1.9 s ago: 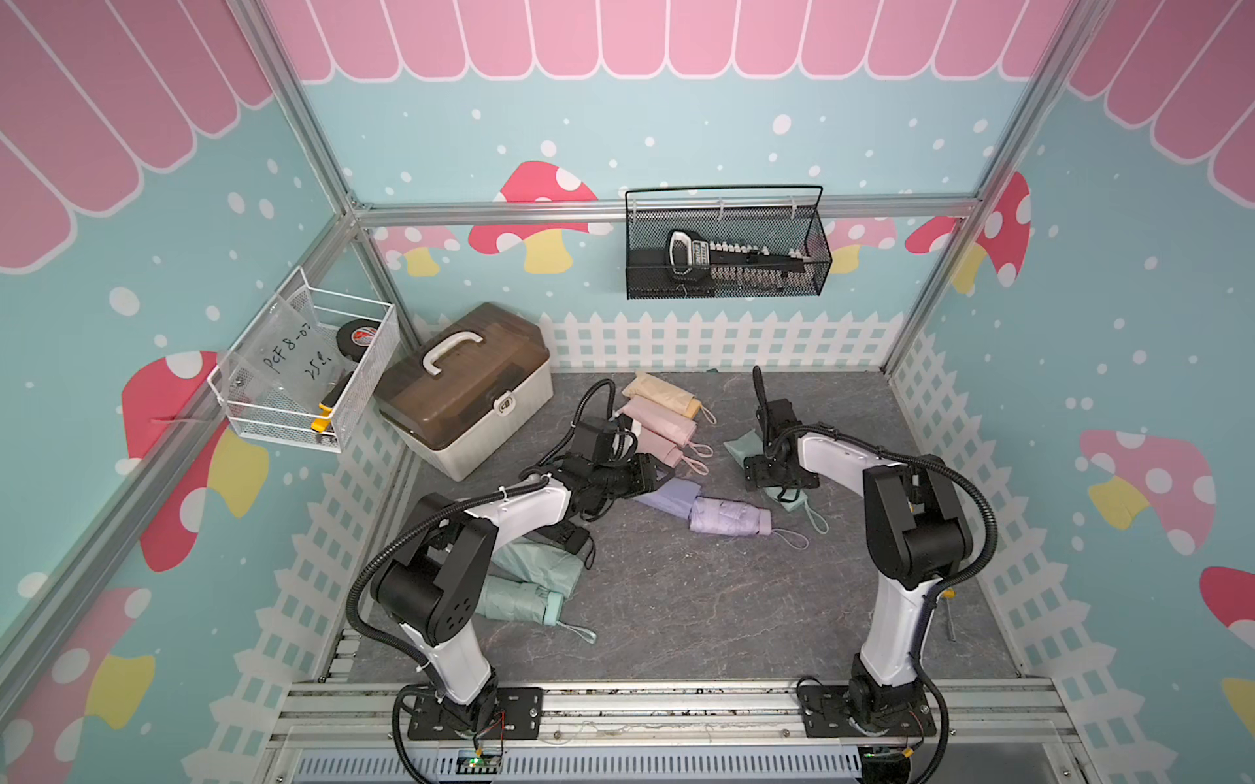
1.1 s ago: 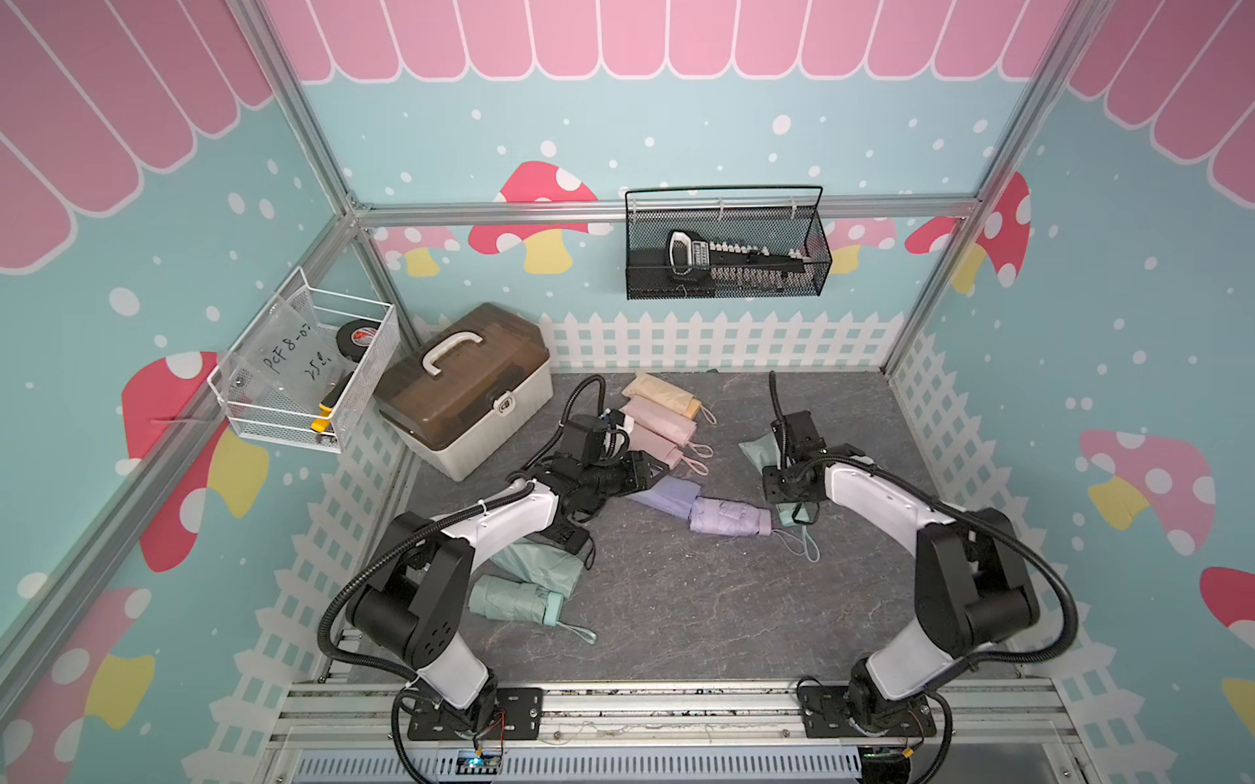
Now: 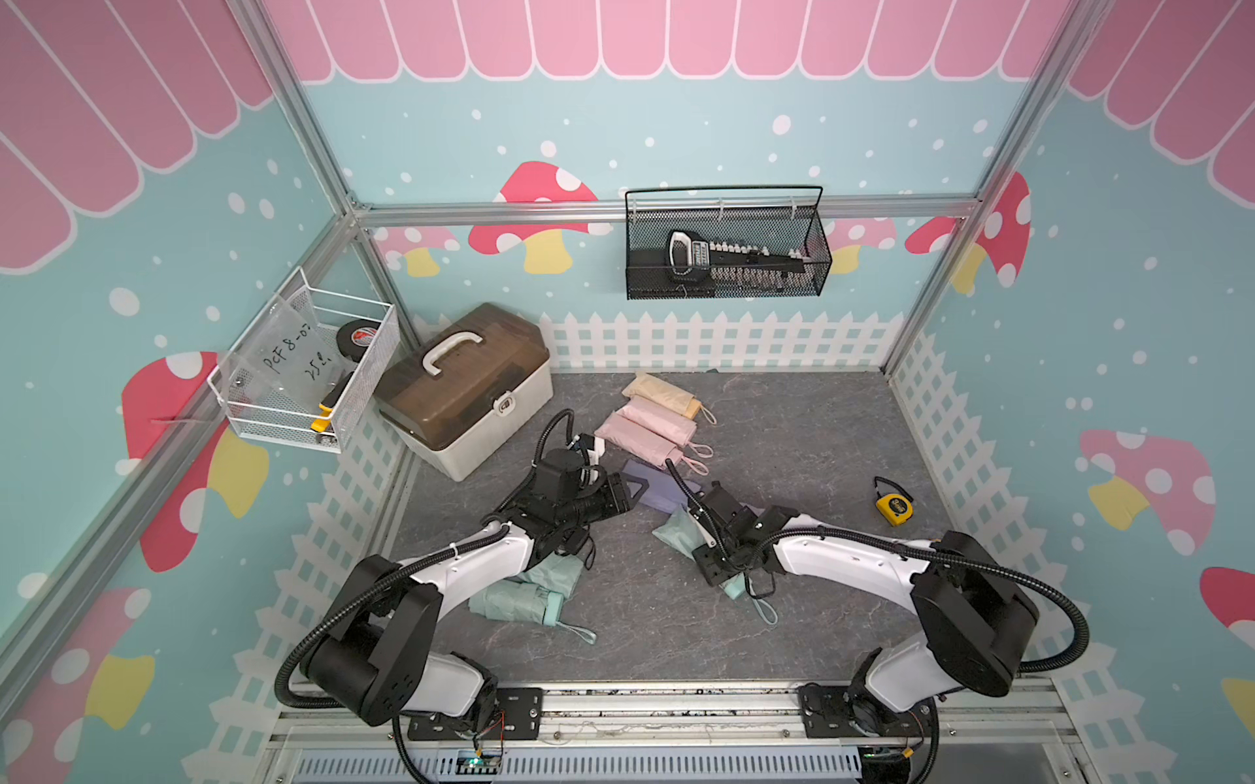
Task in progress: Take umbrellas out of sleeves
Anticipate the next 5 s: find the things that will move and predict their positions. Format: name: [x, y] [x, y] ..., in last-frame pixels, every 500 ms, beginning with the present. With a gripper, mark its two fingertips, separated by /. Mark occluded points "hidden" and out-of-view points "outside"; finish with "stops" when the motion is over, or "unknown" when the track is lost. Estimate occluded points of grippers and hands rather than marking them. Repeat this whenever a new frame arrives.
robot's left gripper: [629, 491]/[647, 485] [622, 495]/[641, 487] [639, 520]/[658, 514] [645, 531]/[663, 525] [646, 533]/[664, 527] [637, 538]/[657, 534] [645, 542]/[664, 537] [648, 542]/[665, 534] [646, 552]/[659, 538] [637, 558]/[654, 544] [652, 552]/[667, 538]
robot's right gripper: [700, 567]/[723, 554] [692, 550]/[726, 532] [739, 569]/[772, 562] [759, 598]/[778, 597] [763, 606]/[779, 606] [762, 599]/[780, 599] [763, 594]/[780, 595] stops

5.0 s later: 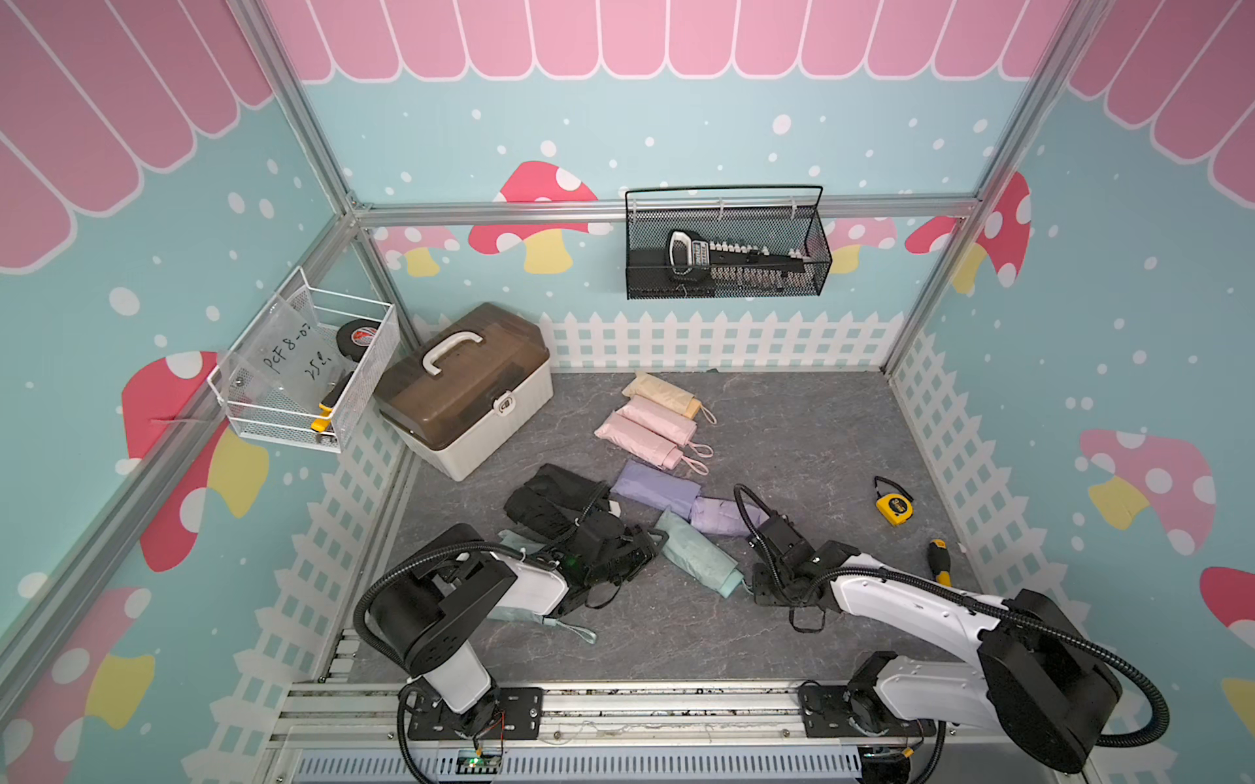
mint green folded umbrella: [708, 563] [708, 563] [705, 563] [701, 563] [701, 563] [713, 564] [720, 562] [726, 561] [735, 564] stops
robot's left gripper: [652, 552]/[667, 538] [655, 543]/[665, 531] [654, 538]/[655, 538] [645, 539]/[646, 538] [640, 539]/[641, 538] [639, 536]/[641, 536] [639, 534]/[640, 534] [631, 533]/[632, 533] [612, 534]/[629, 526] [658, 536]/[674, 527] [670, 534]/[674, 531]
robot's right gripper: [758, 588]/[778, 589] [756, 586]/[776, 586] [758, 586]/[776, 587] [773, 594]/[788, 595] [785, 584]/[798, 585] [797, 581]/[809, 582] [806, 579]/[817, 580] [807, 579]/[819, 580] [812, 585]/[824, 585] [800, 585]/[812, 585] [798, 588]/[810, 588]

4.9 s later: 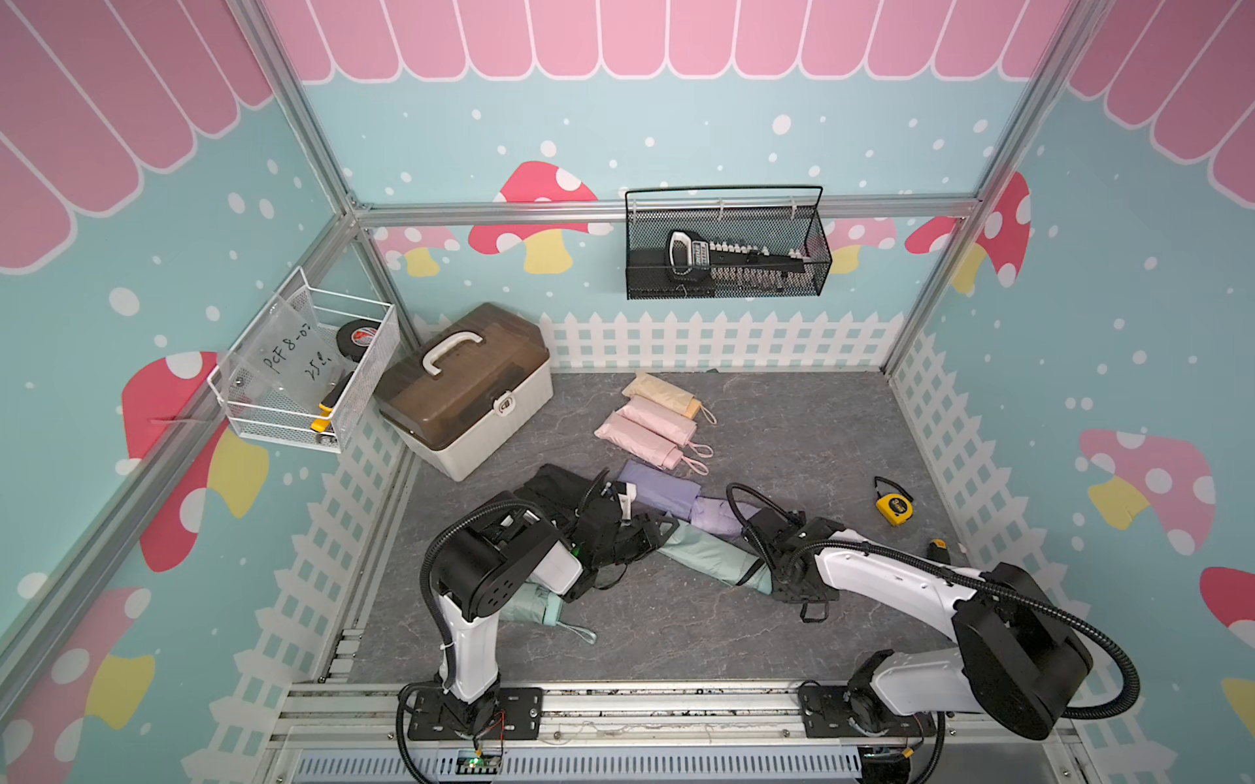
mint green umbrella sleeve: [700, 549] [696, 551] [692, 553] [691, 549] [691, 546] [685, 543] [672, 543] [654, 542] [652, 547] [656, 545] [658, 535]
robot's left gripper: [669, 532]/[678, 525] [669, 534]/[670, 533] [662, 536]/[663, 535] [663, 535]/[664, 535] [662, 533]/[663, 533] [655, 518]/[657, 518] [626, 515]/[627, 515] [620, 513]/[623, 514] [610, 510]/[633, 513] [631, 538]/[654, 542] [637, 548]/[659, 550]
robot's right gripper: [799, 588]/[811, 588] [799, 589]/[812, 589] [800, 578]/[801, 578] [797, 587]/[798, 587] [798, 582]/[799, 583] [804, 578]/[805, 579] [819, 591]/[821, 591] [827, 574]/[829, 574] [762, 568]/[791, 568] [736, 586]/[759, 587] [734, 566]/[759, 567]

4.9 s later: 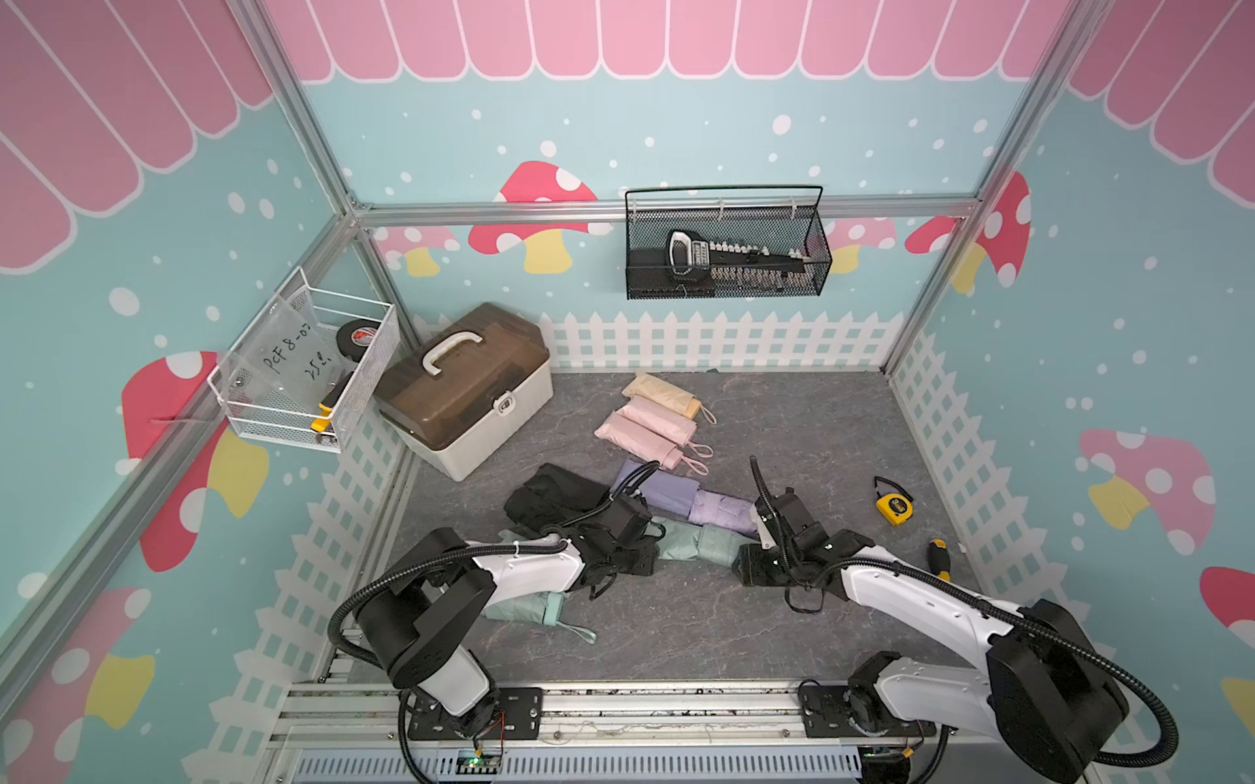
pink folded umbrella: [645, 443] [645, 443] [645, 443] [645, 443] [645, 443] [643, 442] [641, 441] [635, 438] [626, 455] [643, 546] [650, 572]
pink umbrella sleeve: [637, 439] [637, 439] [637, 439] [637, 439] [637, 439] [635, 437] [634, 435] [627, 432] [619, 447] [637, 537] [643, 564]
robot's left gripper: [636, 550]/[658, 553] [621, 527]/[642, 527] [636, 436]/[662, 432] [630, 449]/[655, 436] [622, 458]/[658, 438] [620, 452]/[656, 433] [628, 446]/[647, 437] [629, 443]/[641, 437] [609, 425]/[621, 419] [631, 538]/[644, 534] [633, 564]/[650, 556]
robot's right gripper: [734, 567]/[758, 568] [741, 555]/[766, 554] [735, 524]/[760, 523] [736, 529]/[761, 527] [735, 532]/[760, 530] [736, 538]/[760, 537] [736, 542]/[760, 540] [734, 544]/[758, 543] [723, 548]/[747, 545] [738, 549]/[764, 548] [740, 561]/[766, 559]

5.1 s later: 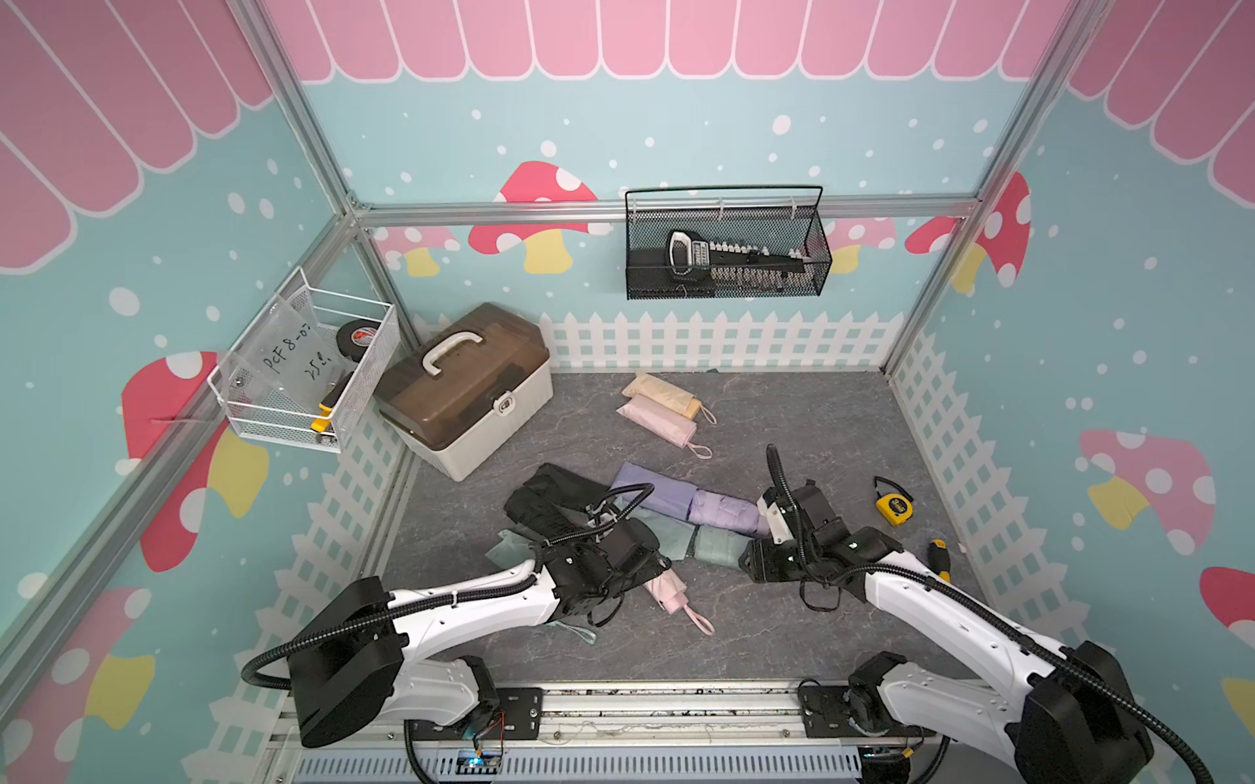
mint green folded umbrella: [735, 551] [735, 551] [735, 550] [735, 539] [733, 520] [736, 512] [739, 503] stops
mint green umbrella sleeve: [649, 529] [649, 529] [650, 529] [657, 520] [657, 502] [654, 494] [650, 486] stops
pink folded umbrella: [651, 574] [651, 580] [651, 580] [649, 580] [649, 580] [649, 580] [649, 580] [650, 580] [651, 580] [675, 571] [686, 566]
pink umbrella sleeve: [643, 566] [643, 572] [641, 572] [637, 574] [638, 573] [638, 574] [639, 576] [639, 576] [639, 576] [663, 572] [675, 570]
lavender folded umbrella: [730, 514] [730, 514] [728, 511] [728, 498] [731, 482] [736, 478] stops
lavender umbrella sleeve: [655, 490] [655, 490] [655, 489] [657, 481] [659, 468] [661, 461] stops
robot's left gripper: [630, 565]/[657, 552] [633, 514]/[663, 505] [646, 532]/[670, 530] [647, 525]/[670, 522] [651, 503]/[674, 499] [651, 491]/[675, 487] [637, 521]/[670, 521] [609, 542]/[644, 543] [602, 537]/[637, 536] [603, 539]/[638, 538] [612, 564]/[644, 557]
robot's right gripper: [740, 562]/[766, 561] [733, 556]/[760, 554] [723, 553]/[757, 549] [718, 538]/[750, 535] [722, 514]/[753, 513] [727, 502]/[758, 500] [711, 560]/[740, 549] [715, 595]/[743, 584] [713, 578]/[740, 568] [754, 556]/[782, 552] [754, 554]/[780, 552]

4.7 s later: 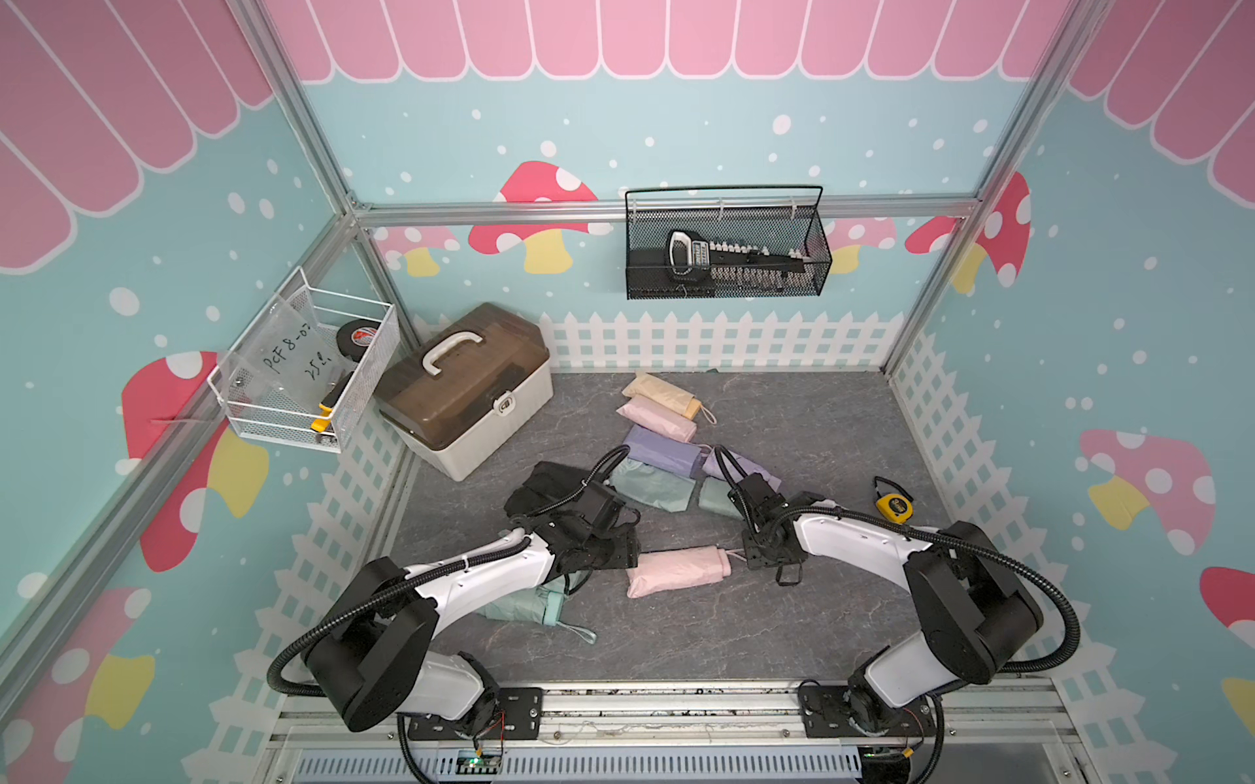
pink folded umbrella: [686, 566] [686, 566] [686, 566] [686, 566] [700, 562] [714, 558] [720, 557] [720, 557] [727, 557] stops
pink umbrella sleeve: [675, 570] [675, 570] [675, 570] [675, 570] [680, 562] [686, 554] [688, 552] [688, 552] [695, 550] [706, 549] [706, 549]
robot's left gripper: [605, 551]/[639, 549] [617, 561]/[649, 551] [637, 553]/[646, 549] [636, 549]/[638, 549] [622, 534]/[624, 533] [615, 534]/[617, 533] [632, 538]/[659, 524] [654, 549]/[659, 546] [643, 530]/[644, 530] [627, 541]/[661, 530] [633, 550]/[664, 537]
robot's right gripper: [756, 555]/[783, 552] [749, 553]/[775, 550] [746, 552]/[772, 549] [751, 552]/[776, 550] [773, 553]/[794, 554] [796, 561]/[817, 562] [796, 562]/[816, 563] [796, 562]/[817, 564] [806, 563]/[826, 565] [810, 561]/[830, 563] [765, 561]/[795, 560]

